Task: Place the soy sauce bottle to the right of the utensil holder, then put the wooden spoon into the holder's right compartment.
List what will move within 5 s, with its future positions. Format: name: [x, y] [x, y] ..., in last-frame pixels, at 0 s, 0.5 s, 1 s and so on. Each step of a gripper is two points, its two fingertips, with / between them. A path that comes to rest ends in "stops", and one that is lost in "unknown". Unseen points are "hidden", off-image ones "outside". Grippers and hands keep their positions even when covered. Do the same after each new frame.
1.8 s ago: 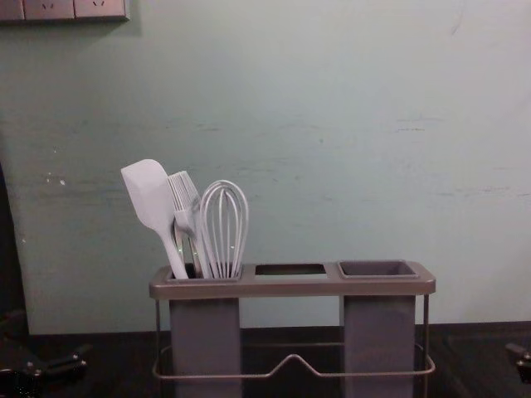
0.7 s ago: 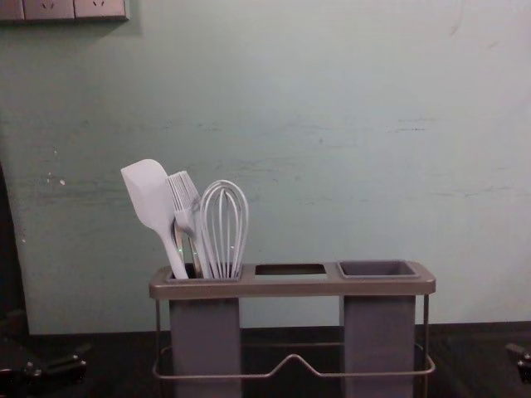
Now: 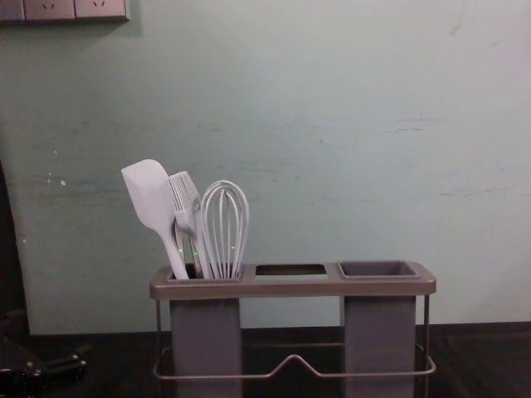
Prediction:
soy sauce bottle with red cap: hidden hidden hidden hidden hidden hidden hidden hidden [516, 333] [483, 324] [466, 325]
robot's right gripper: outside outside outside outside [508, 380]/outside [515, 376]/outside outside outside [491, 265]/[507, 254] [456, 255]/[473, 246] [440, 256]/[458, 249]

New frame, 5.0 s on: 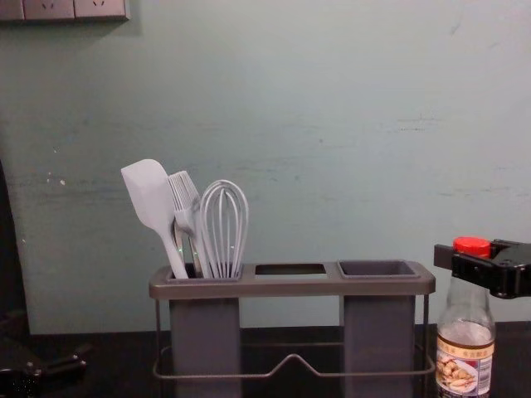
soy sauce bottle with red cap: [466, 325] [463, 328] [459, 330] [457, 333] stops
robot's right gripper: [440, 256]/[458, 249] [434, 256]/[453, 249] [432, 258]/[451, 251] [429, 257]/[458, 248] [436, 233]/[485, 215] [459, 314]/[505, 277] outside/[441, 379] outside outside outside outside

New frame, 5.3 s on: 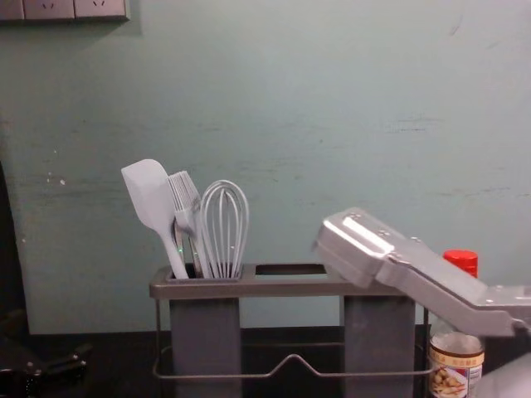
wooden spoon: hidden hidden hidden hidden hidden hidden hidden [500, 391] [480, 304] [476, 288] [476, 241]
robot's right gripper: outside outside outside outside outside outside outside [420, 394]/[466, 344] [399, 261]/[454, 221] [394, 259]/[449, 219] [399, 221]/[458, 182]

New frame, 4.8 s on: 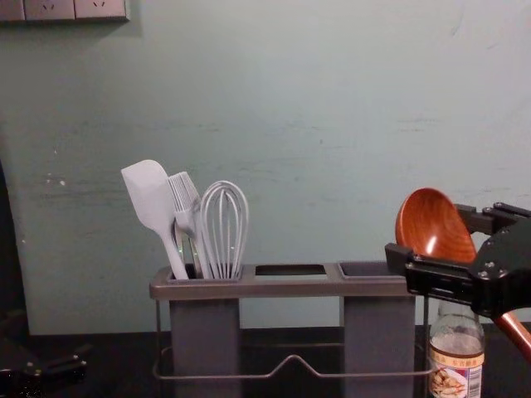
wooden spoon: [475, 289] [478, 169] [431, 105] [402, 106] [370, 124] [348, 144] [348, 178] [350, 209] [353, 236] [354, 248] [360, 253]
robot's right gripper: [394, 259]/[450, 219] [401, 113]/[470, 87] [370, 32]/[435, 27] [353, 36]/[407, 38] [321, 57]/[371, 58] [299, 82]/[349, 80] [299, 112]/[348, 109] [307, 145]/[356, 141] [311, 172]/[361, 167] [314, 185]/[364, 179] [322, 190]/[373, 184]

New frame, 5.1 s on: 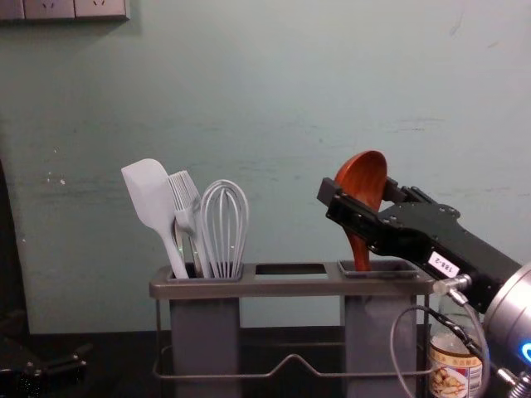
wooden spoon: [361, 254] [371, 253] [387, 281] [393, 286] [397, 286] stops
robot's right gripper: [325, 190]/[376, 183] [336, 189]/[388, 182] [339, 183]/[400, 175] [370, 145]/[436, 140] [433, 184]/[510, 161] [482, 340]/outside [489, 356]/outside outside outside [503, 345]/outside [474, 311]/outside

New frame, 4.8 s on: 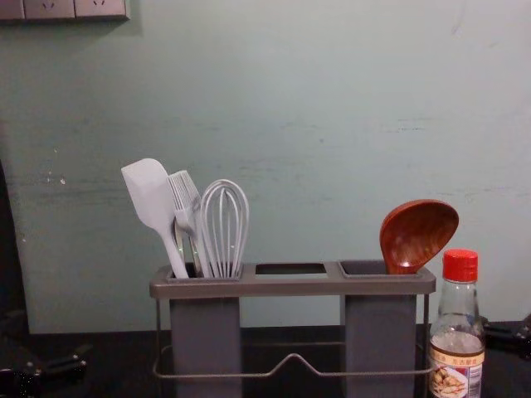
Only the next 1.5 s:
robot's right gripper: [480, 324]/outside [471, 304]/[529, 271] [488, 322]/outside [489, 323]/outside

